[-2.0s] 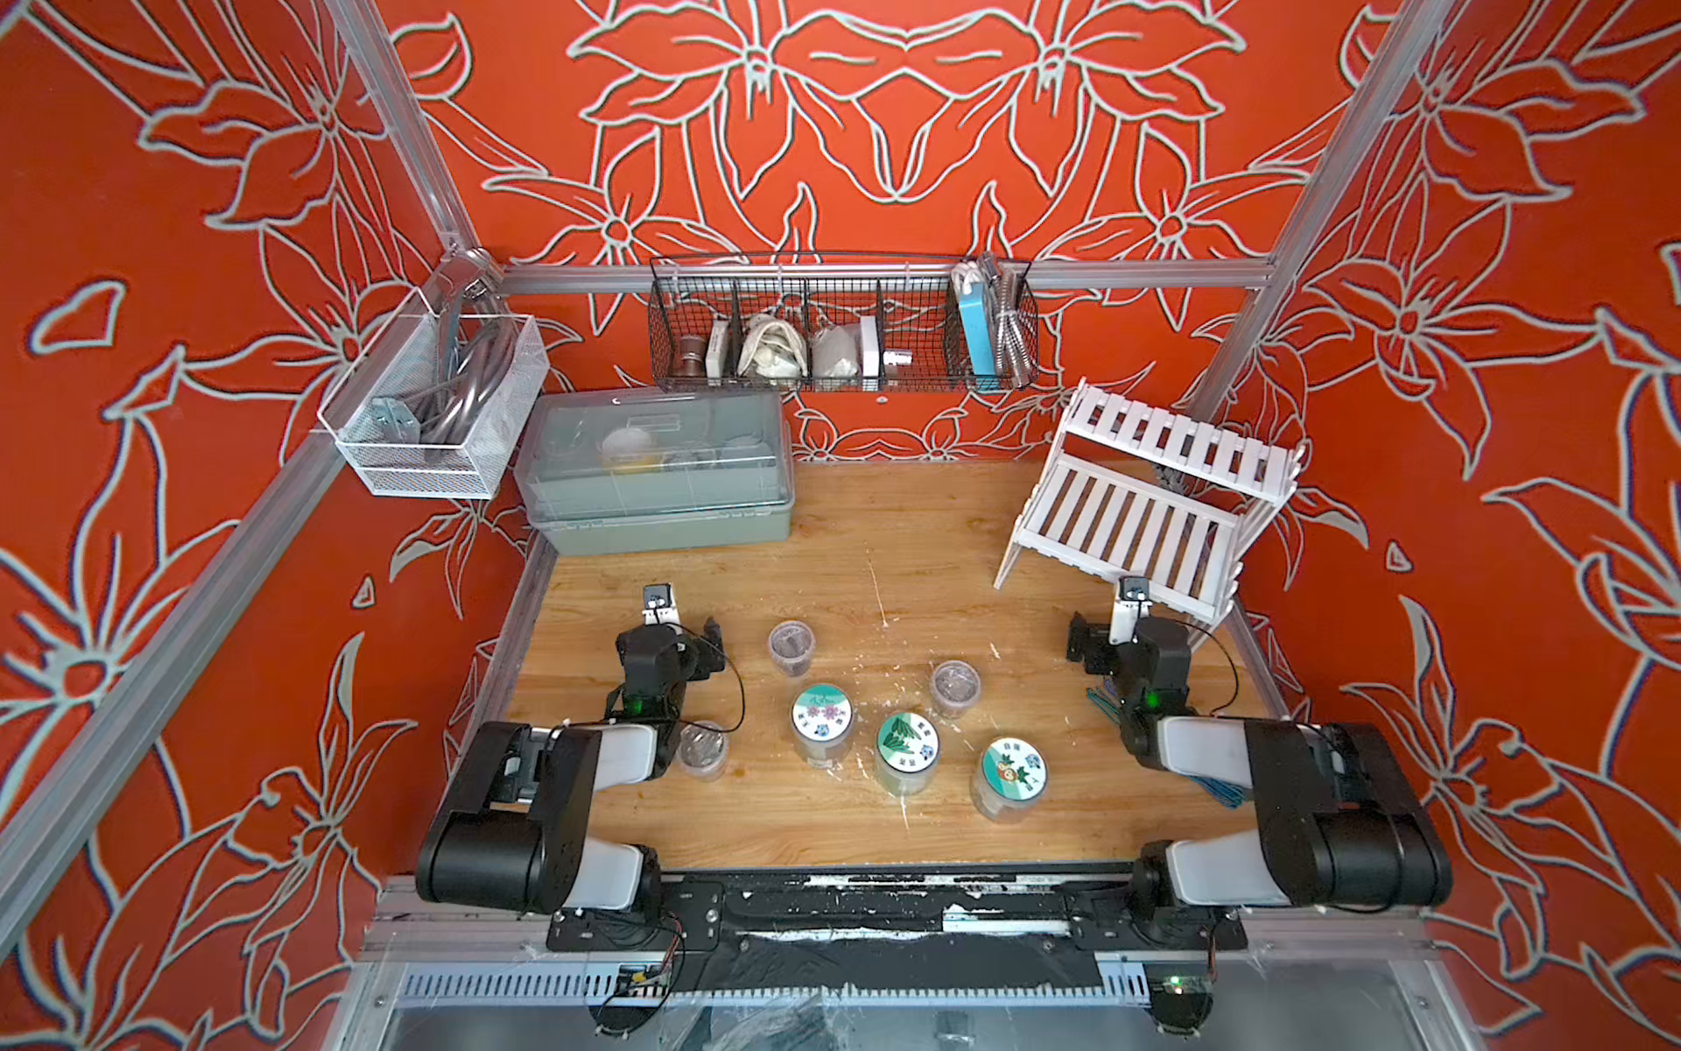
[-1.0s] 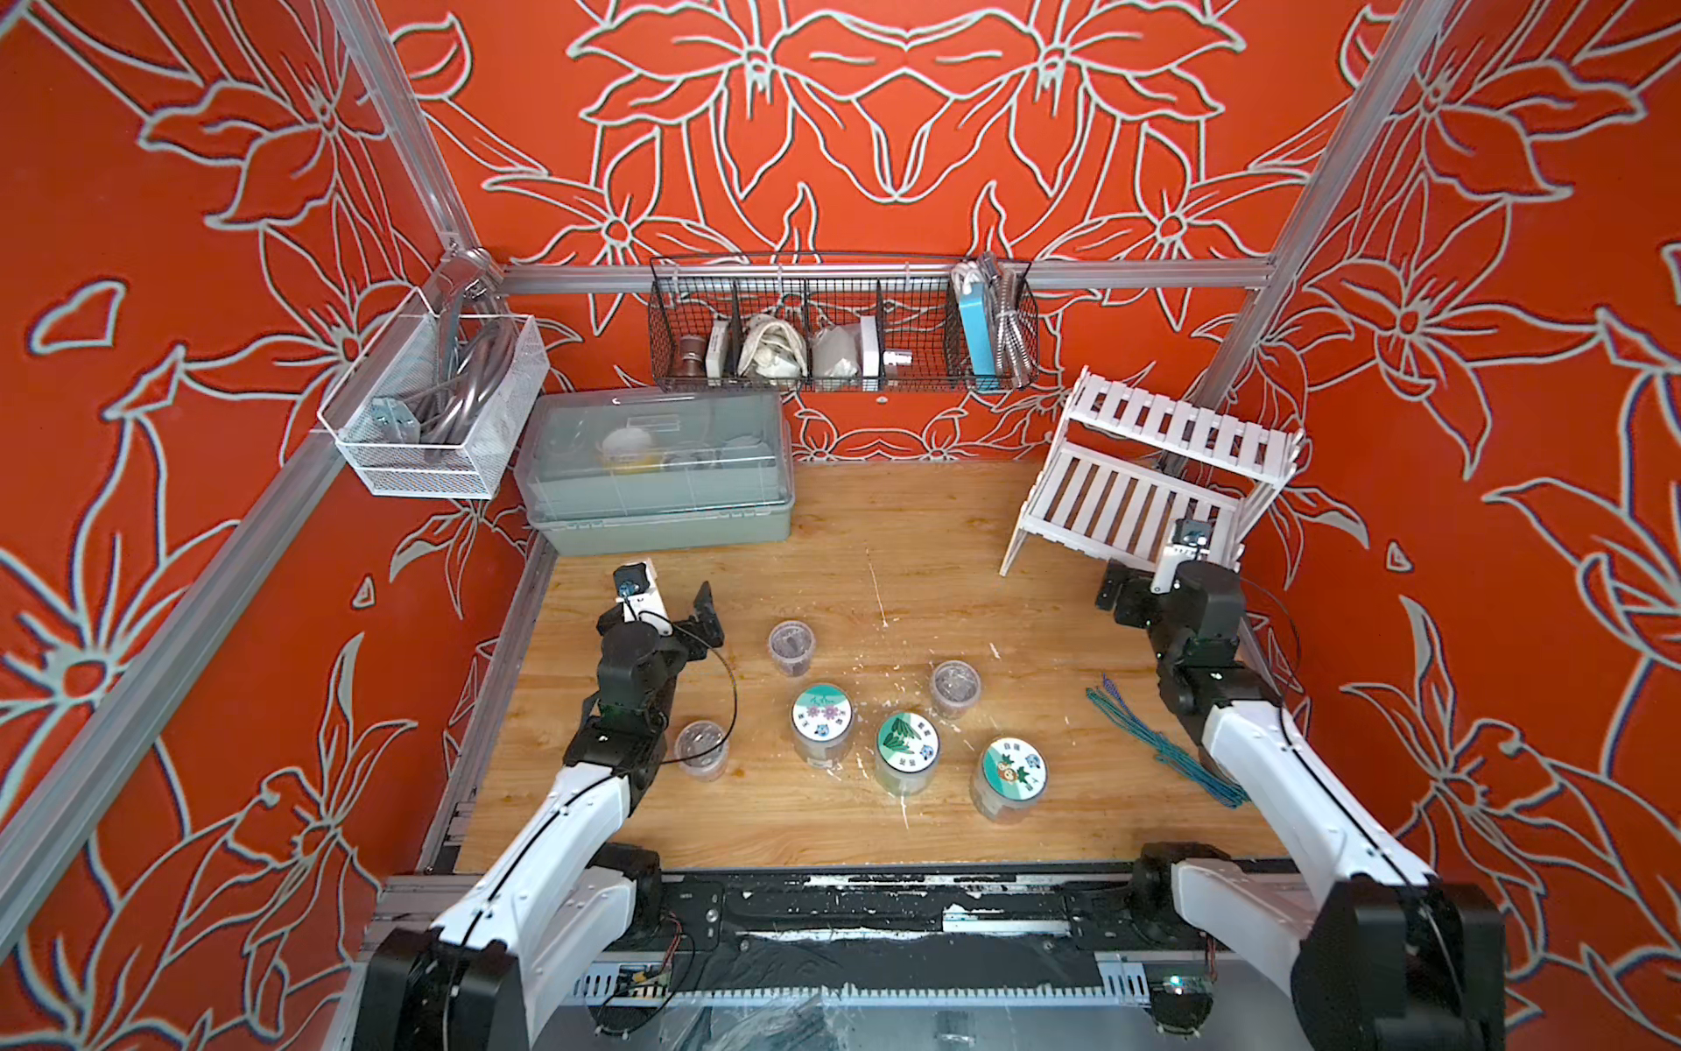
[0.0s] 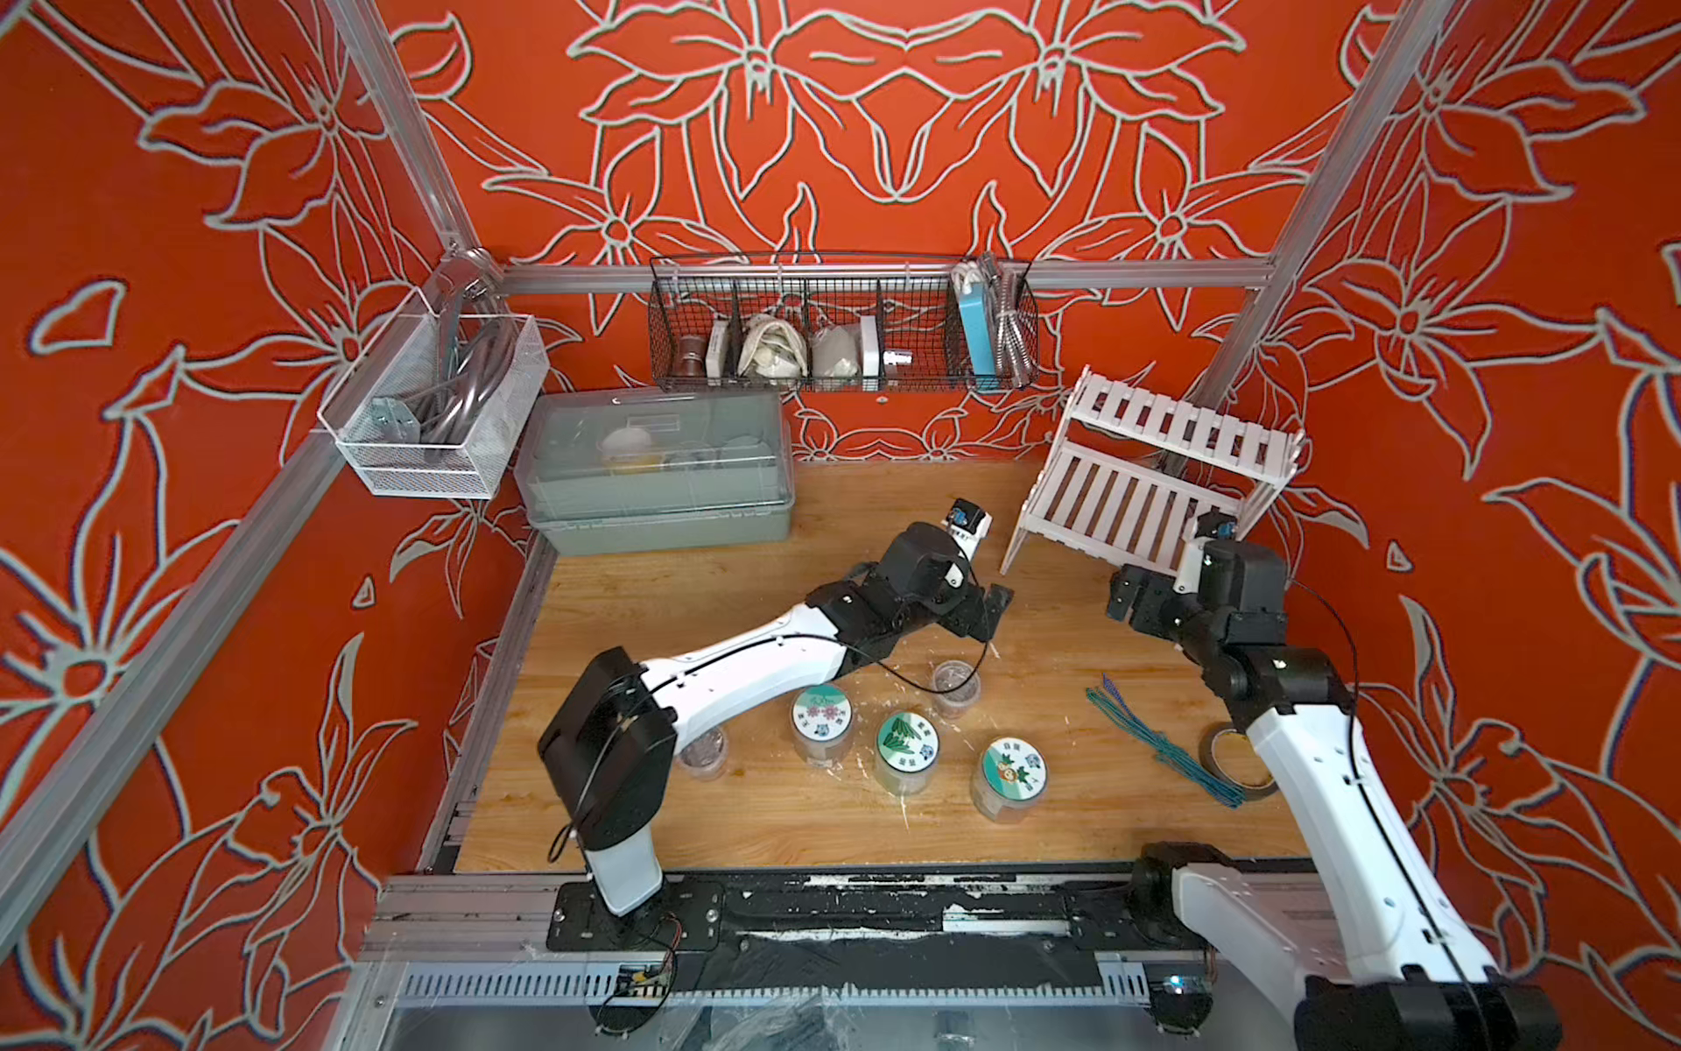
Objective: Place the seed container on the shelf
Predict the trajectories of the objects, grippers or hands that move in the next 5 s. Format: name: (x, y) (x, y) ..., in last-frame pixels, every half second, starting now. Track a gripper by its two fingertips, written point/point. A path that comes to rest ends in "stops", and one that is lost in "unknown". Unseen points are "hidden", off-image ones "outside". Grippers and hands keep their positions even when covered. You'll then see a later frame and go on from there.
white slatted shelf: (1150, 486) (1150, 486) (1150, 486) (1156, 491) (1161, 496) (1141, 504) (1086, 514) (1025, 520) (964, 525) (922, 528) (917, 531)
robot's left gripper: (949, 560)/(1011, 594) (1000, 527)/(1055, 556) (1006, 487)/(1049, 506) (1022, 492)/(1045, 504) (1028, 502)/(1032, 505) (1019, 530)/(1024, 532) (963, 550)/(968, 551) (894, 568)/(899, 568) (833, 577)/(838, 577) (814, 591)/(820, 591) (807, 593)/(829, 593)
robot's right gripper: (1116, 577)/(1190, 598) (1117, 579)/(1191, 600) (1118, 579)/(1192, 599) (1118, 580)/(1192, 600) (1118, 580)/(1192, 600) (1120, 579)/(1195, 599) (1115, 581)/(1187, 601) (1090, 592)/(1149, 609) (1026, 626)/(1083, 629) (998, 650)/(1055, 644) (989, 672)/(1046, 660)

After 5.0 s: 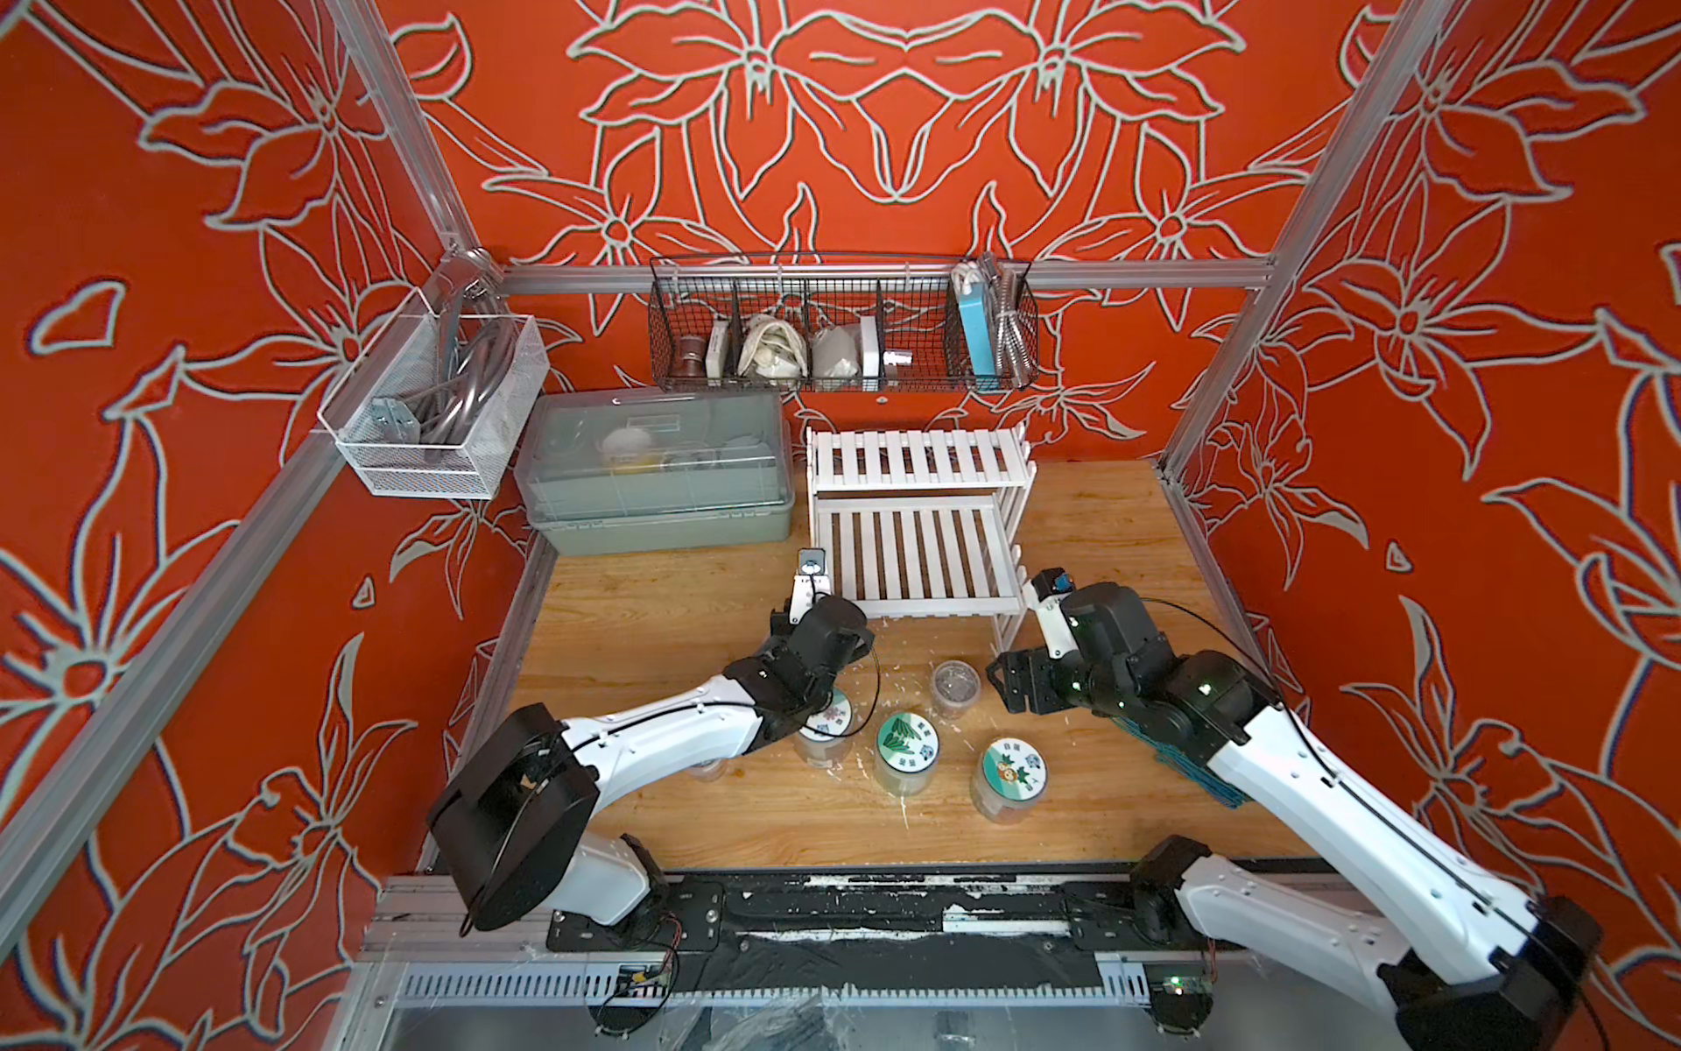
green-label seed container: (906, 751) (906, 751) (906, 751) (906, 751) (906, 751) (906, 751) (906, 751) (904, 749) (908, 729) (931, 690) (955, 687)
robot's left gripper: (807, 593)/(829, 593) (809, 581)/(818, 581) (812, 572)/(817, 572) (769, 571)/(807, 573) (720, 637)/(787, 643) (709, 656)/(775, 660) (712, 659)/(778, 664) (711, 658)/(776, 664) (718, 658)/(782, 665) (797, 655)/(846, 682) (883, 658)/(915, 720)
robot's right gripper: (989, 672)/(1046, 660) (970, 693)/(1026, 677) (921, 744)/(973, 713) (907, 751)/(963, 718) (893, 761)/(952, 723) (887, 773)/(947, 737) (881, 771)/(941, 738) (877, 766)/(932, 737) (884, 755)/(937, 725) (925, 690)/(979, 664) (951, 697)/(1003, 666)

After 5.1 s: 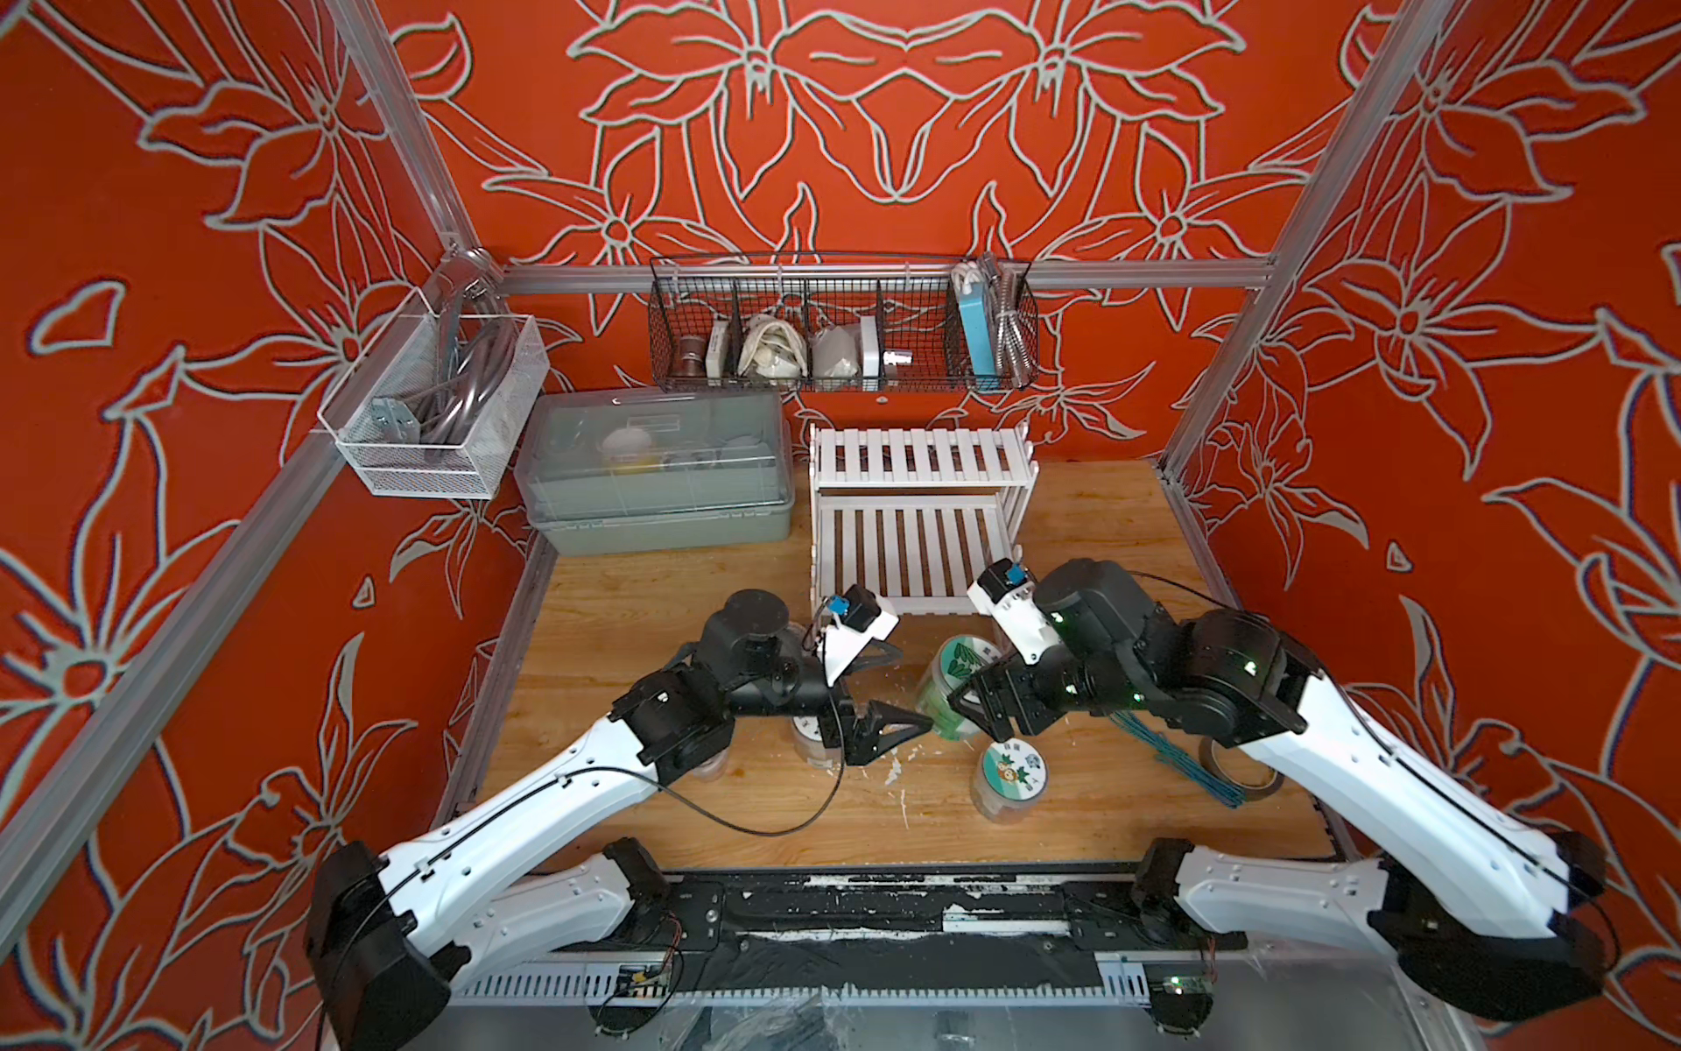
green-label seed container: (961, 686) (961, 689) (961, 694) (961, 694) (961, 694) (947, 669) (904, 566) (873, 472) (876, 446) (875, 434) (867, 432)
robot's left gripper: (903, 660)/(929, 728) (932, 674)/(952, 743) (963, 678)/(979, 752) (967, 678)/(983, 751) (969, 685)/(981, 745) (951, 656)/(973, 716) (889, 555)/(939, 599) (839, 449)/(901, 468) (850, 433)/(909, 445) (848, 421)/(907, 430) (838, 420)/(896, 425)
robot's right gripper: (952, 701)/(1002, 670) (949, 708)/(998, 676) (951, 712)/(997, 679) (949, 711)/(995, 677) (951, 711)/(996, 677) (992, 686)/(1048, 642) (1038, 684)/(1106, 646) (1002, 702)/(1068, 667) stops

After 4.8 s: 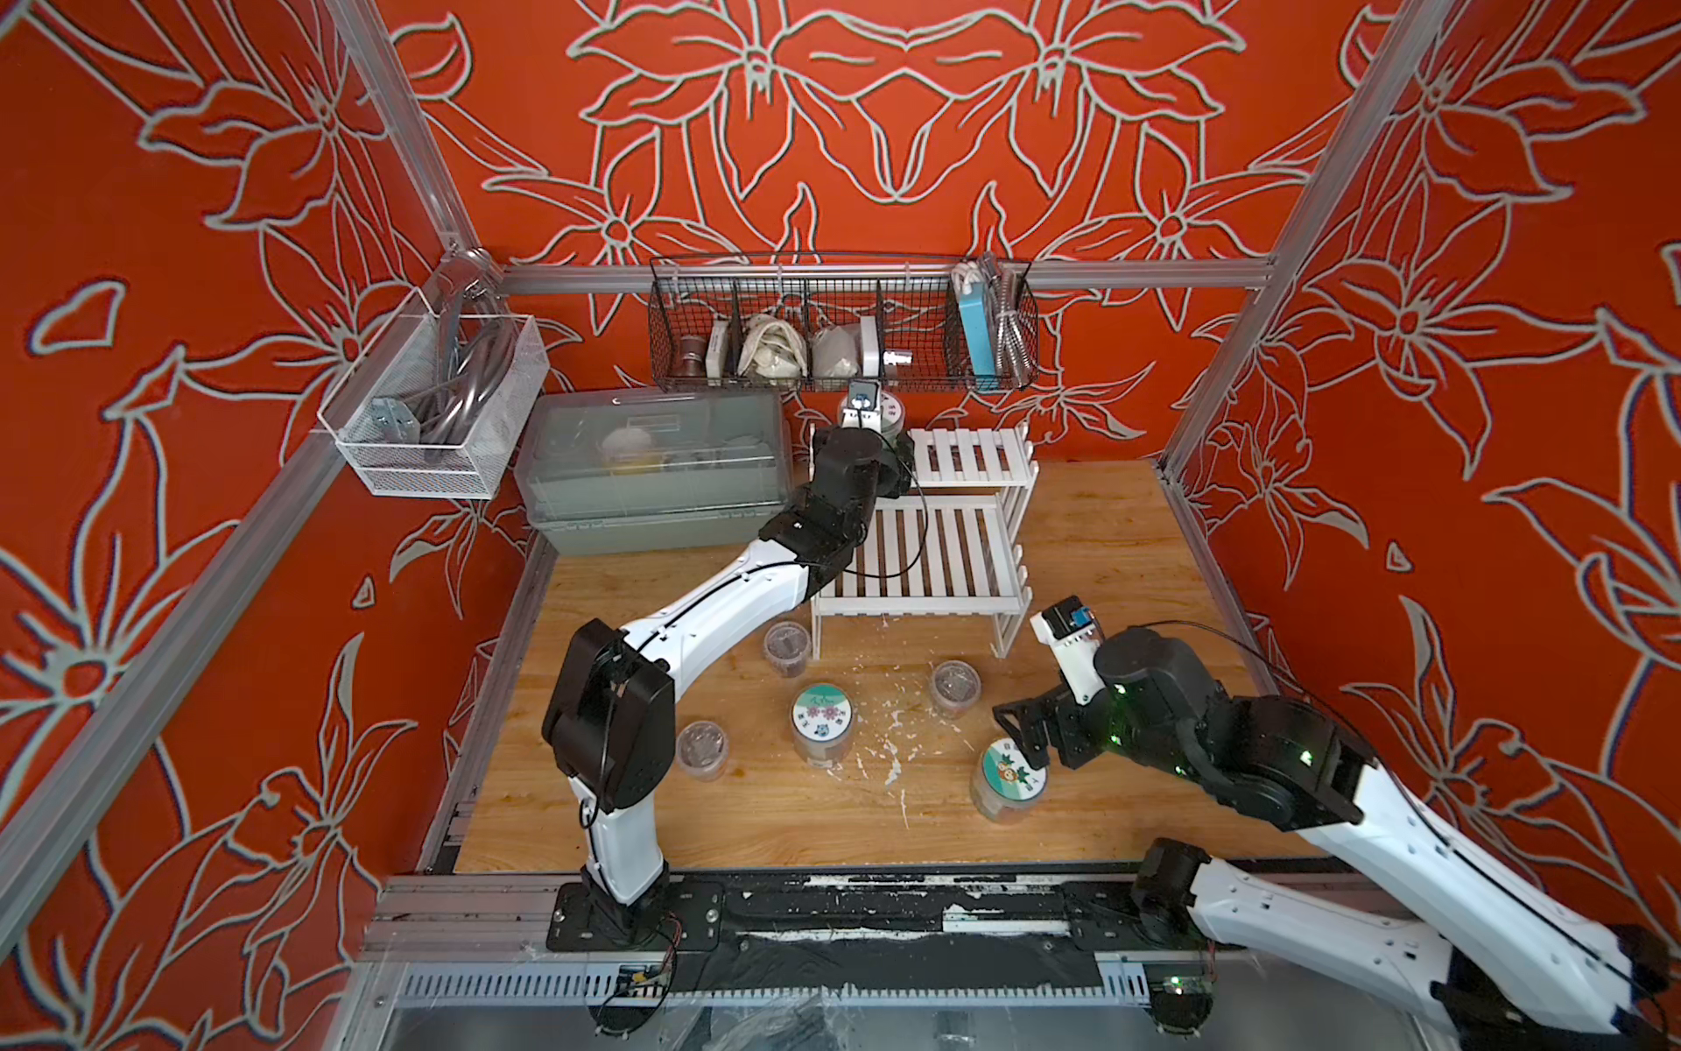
robot's left gripper: (844, 423)/(902, 430) (833, 421)/(891, 424) (824, 418)/(893, 421) (822, 418)/(892, 421) (820, 404)/(893, 407) (800, 391)/(879, 393) (792, 398)/(874, 407) (778, 489)/(856, 508) (792, 595)/(864, 617) (796, 685)/(866, 709) (786, 715)/(856, 736)
robot's right gripper: (996, 710)/(1061, 676) (996, 710)/(1060, 677) (996, 711)/(1059, 678) (995, 712)/(1059, 679) (994, 713)/(1058, 680) (993, 713)/(1057, 681) (994, 713)/(1057, 681) (992, 713)/(1056, 681) (983, 724)/(1043, 689) (973, 744)/(1027, 708) (963, 748)/(1016, 713)

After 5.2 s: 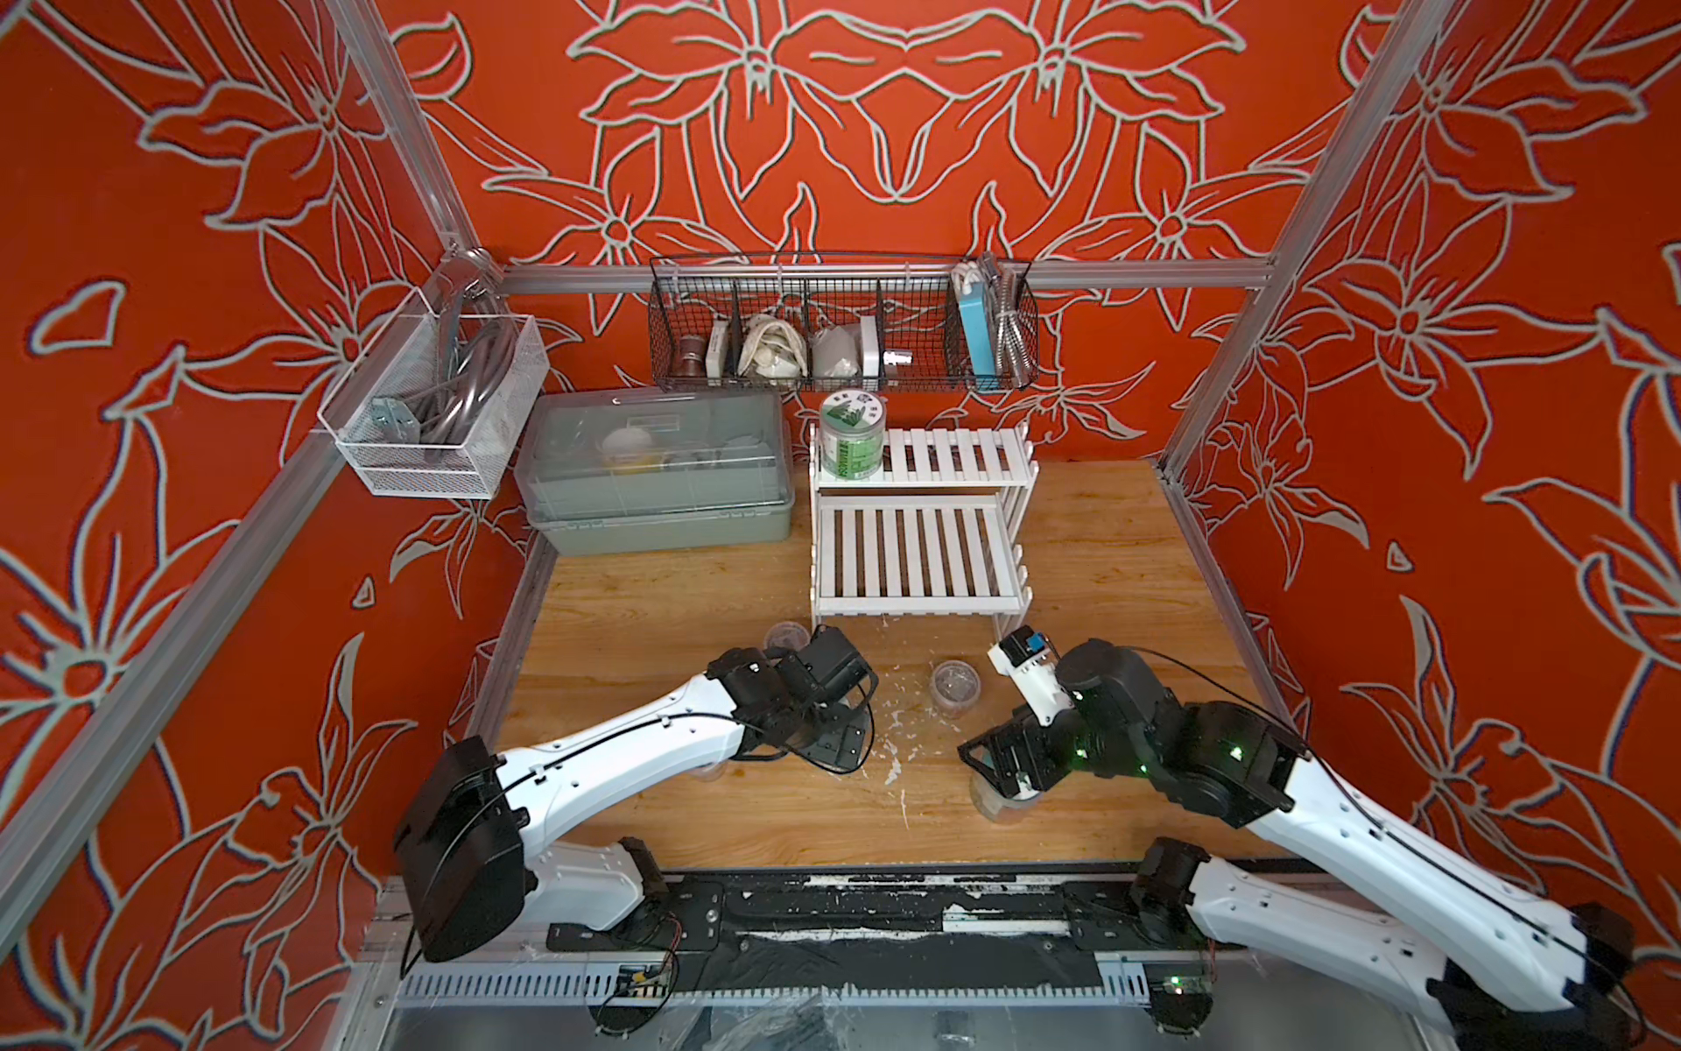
red-label seed container: (822, 723) (831, 724) (835, 720) (836, 718) (844, 705) (851, 694) (862, 691) (873, 690) (879, 691) stops
robot's left gripper: (783, 722)/(853, 743) (790, 727)/(857, 747) (797, 715)/(864, 735) (804, 714)/(861, 732) (816, 694)/(875, 712) (817, 691)/(879, 701) (817, 693)/(878, 699) (829, 692)/(888, 698) stops
robot's right gripper: (961, 752)/(1013, 718) (961, 756)/(1014, 723) (961, 759)/(1014, 726) (962, 758)/(1014, 725) (960, 761)/(1005, 716) (927, 730)/(966, 669) (878, 733)/(905, 665) (865, 739)/(888, 667) stops

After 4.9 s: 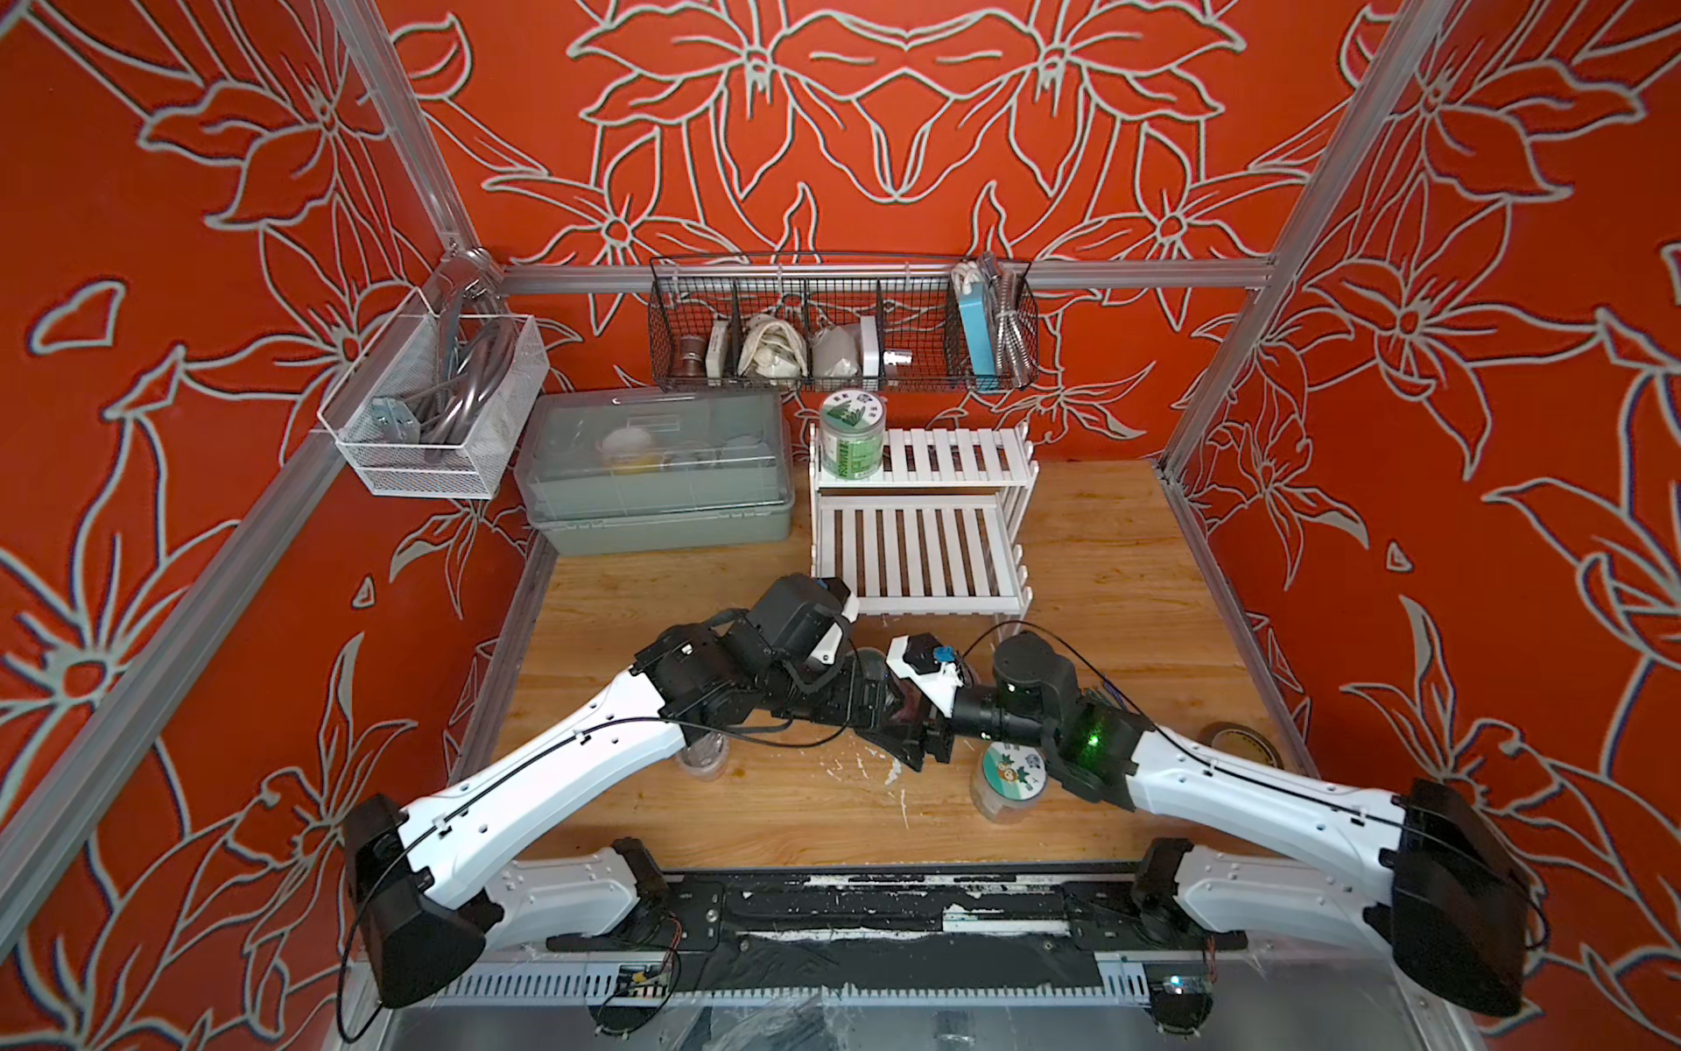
red-label seed container: (885, 691) (896, 688) (935, 604) (951, 478) (943, 444) (935, 431) stops
robot's left gripper: (838, 698)/(901, 703) (776, 654)/(843, 650) (743, 664)/(810, 658) (742, 665)/(808, 660) (742, 668)/(808, 665) (738, 663)/(805, 662) stops
robot's right gripper: (856, 731)/(875, 667) (875, 726)/(897, 663) (904, 629)/(948, 575) (914, 495)/(971, 464) (909, 447)/(964, 425) (903, 439)/(956, 424) (895, 432)/(946, 417) (891, 433)/(948, 416) (892, 431)/(952, 412) (904, 435)/(967, 411) (959, 481)/(1027, 450)

